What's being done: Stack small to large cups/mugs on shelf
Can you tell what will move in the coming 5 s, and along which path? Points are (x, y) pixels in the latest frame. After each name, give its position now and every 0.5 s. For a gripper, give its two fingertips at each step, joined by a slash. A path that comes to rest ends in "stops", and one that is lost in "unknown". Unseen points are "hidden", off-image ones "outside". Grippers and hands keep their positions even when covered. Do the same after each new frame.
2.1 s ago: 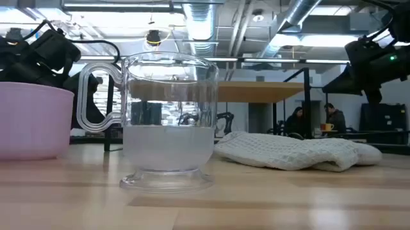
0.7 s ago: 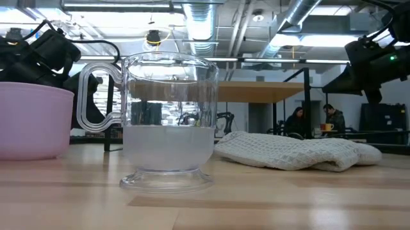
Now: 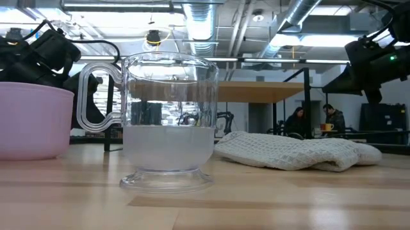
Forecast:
robot's right gripper: (322, 90)/(323, 91) (322, 90)/(323, 91) (322, 90)/(323, 91) (322, 90)/(323, 91) (320, 82)/(320, 83) (323, 17)/(321, 28) (329, 3)/(325, 21) (322, 1)/(321, 17) (308, 12)/(309, 27) (340, 3)/(335, 24) outside/(385, 20)

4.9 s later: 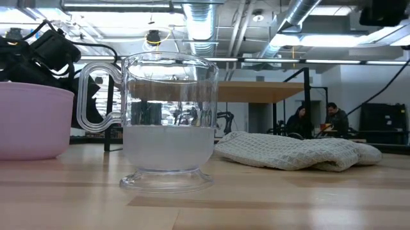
robot's right gripper: outside/(376, 19) outside outside outside outside outside outside outside outside outside outside

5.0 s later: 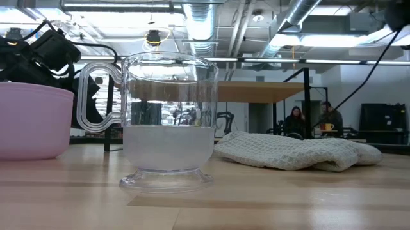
light grey mug: hidden (392, 72) (356, 43) (292, 32) (260, 53) (255, 61) (255, 63) (258, 66) stops
robot's right gripper: outside (402, 64)/(400, 65) (350, 38)/(349, 39) (289, 27)/(289, 28) (260, 53)/(261, 53) (260, 58)/(261, 58) (261, 59)/(262, 60) (264, 64)/(265, 64) (264, 64)/(265, 64) (261, 68)/(262, 69) (259, 68)/(263, 70)

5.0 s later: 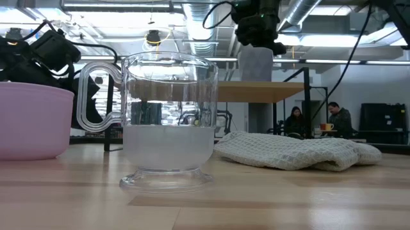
robot's right gripper: (259, 68)/(263, 70) (258, 66)/(264, 71) (257, 65)/(263, 71) (244, 35)/(250, 42) (245, 15)/(250, 23) outside outside (243, 11)/(243, 11) (268, 27)/(268, 27) (310, 35)/(310, 35) (310, 41)/(310, 42)

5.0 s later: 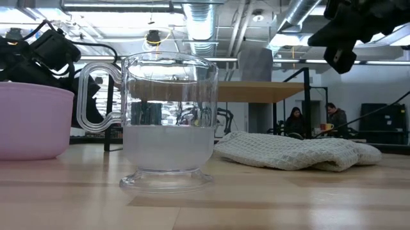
robot's left gripper: (103, 131)/(107, 129) (110, 121)/(114, 119) (114, 90)/(118, 90) (107, 57)/(108, 54) (98, 36)/(97, 28) (95, 46)/(94, 26) (94, 40)/(93, 17) (91, 35)/(85, 11) (88, 48)/(77, 24) (66, 77)/(55, 57) (47, 113)/(37, 104)
robot's right gripper: (310, 41)/(310, 42) (310, 47)/(310, 48) (311, 46)/(311, 47) (307, 49)/(307, 50) (304, 51)/(304, 52) (304, 51)/(304, 52) (304, 51)/(304, 52) (304, 51)/(304, 52) (303, 52)/(303, 53) (303, 52)/(303, 53) (309, 47)/(309, 48)

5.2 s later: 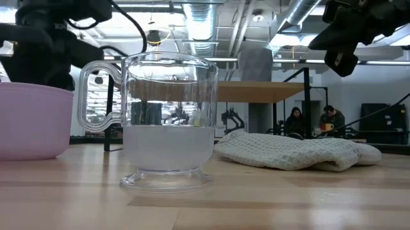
pink mug: (24, 121) (53, 87) (82, 54) (110, 20) (136, 34) (163, 48) (175, 58) (181, 63) (190, 62) (191, 64) (196, 62)
robot's left gripper: (42, 122)/(30, 116) (33, 123)/(27, 120) (49, 105)/(49, 105) (124, 31)/(124, 31) (159, 32)/(159, 32) (181, 48)/(181, 48) (193, 61)/(193, 61) (196, 67)/(196, 67) (204, 65)/(204, 65) (207, 65)/(206, 65) (211, 63)/(210, 63)

